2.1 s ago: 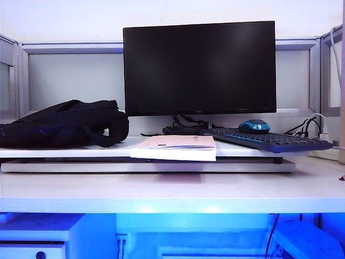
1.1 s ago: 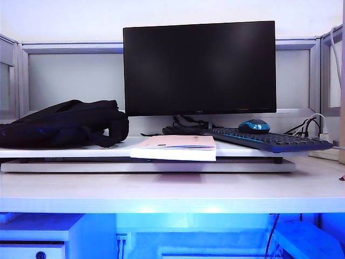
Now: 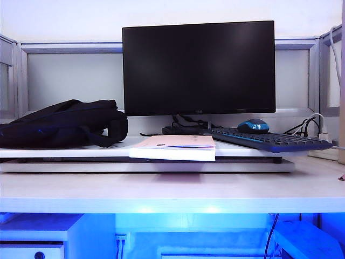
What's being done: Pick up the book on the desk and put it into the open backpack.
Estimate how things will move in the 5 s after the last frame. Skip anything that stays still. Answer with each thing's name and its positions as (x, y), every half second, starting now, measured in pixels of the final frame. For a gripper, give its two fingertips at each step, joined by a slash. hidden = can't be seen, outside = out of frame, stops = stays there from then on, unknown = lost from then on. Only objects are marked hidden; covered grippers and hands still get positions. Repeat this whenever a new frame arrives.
pink book: (175, 147) (175, 147) (175, 147) (173, 146) (172, 144) (171, 142) (170, 128) (153, 85) (138, 74) (127, 71) (119, 69)
black keyboard: (266, 139) (266, 139) (266, 139) (264, 139) (261, 139) (258, 139) stops
left gripper: outside outside outside outside outside (13, 35)/(0, 71) (17, 31)/(1, 70) (25, 74)/(6, 110) (30, 80)/(12, 114) (36, 87)/(17, 118) (40, 105)/(18, 134)
right gripper: outside outside (253, 18)/(267, 78) (234, 55)/(244, 99) (213, 93)/(220, 120) (193, 130)/(196, 142) (191, 115)/(190, 127) (175, 69)/(171, 80) (161, 53)/(156, 64) (150, 48)/(146, 59) (141, 45)/(137, 56)

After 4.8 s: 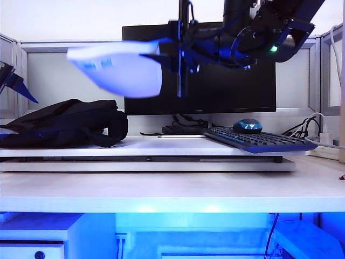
pink book: (120, 67) (118, 73) (109, 74) (102, 73) (97, 86) (96, 103) (96, 120) (95, 123) (102, 124) (109, 127) (108, 129)
black backpack: (65, 126) (65, 126) (63, 123) (60, 113) (73, 106) (81, 103) (82, 106) (82, 105) (87, 107) (91, 116) (88, 125)
left gripper: (39, 104)/(19, 133) (43, 108)/(18, 137) (45, 107)/(36, 117) (53, 74)/(52, 79) (80, 59)/(79, 64) (99, 50)/(98, 58) (99, 21)/(106, 56) (89, 8)/(102, 47) (110, 5)/(120, 46) (146, 29)/(137, 71) (143, 80)/(124, 119)
right gripper: (142, 44)/(139, 54) (139, 48)/(135, 59) (131, 48)/(127, 60) (122, 48)/(119, 59) (114, 63)/(113, 74) (112, 81)/(114, 94) (115, 73)/(125, 106) (130, 47)/(146, 82) (140, 29)/(158, 65) (141, 25)/(158, 62) (140, 24)/(157, 61)

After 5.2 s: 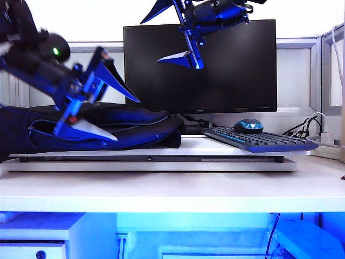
left gripper: (140, 102)/(118, 140) (96, 66)/(63, 80) outside outside outside outside outside outside outside outside outside
right gripper: (140, 23)/(157, 61) (149, 36)/(172, 66) (206, 1)/(226, 7) outside outside outside outside outside outside outside outside

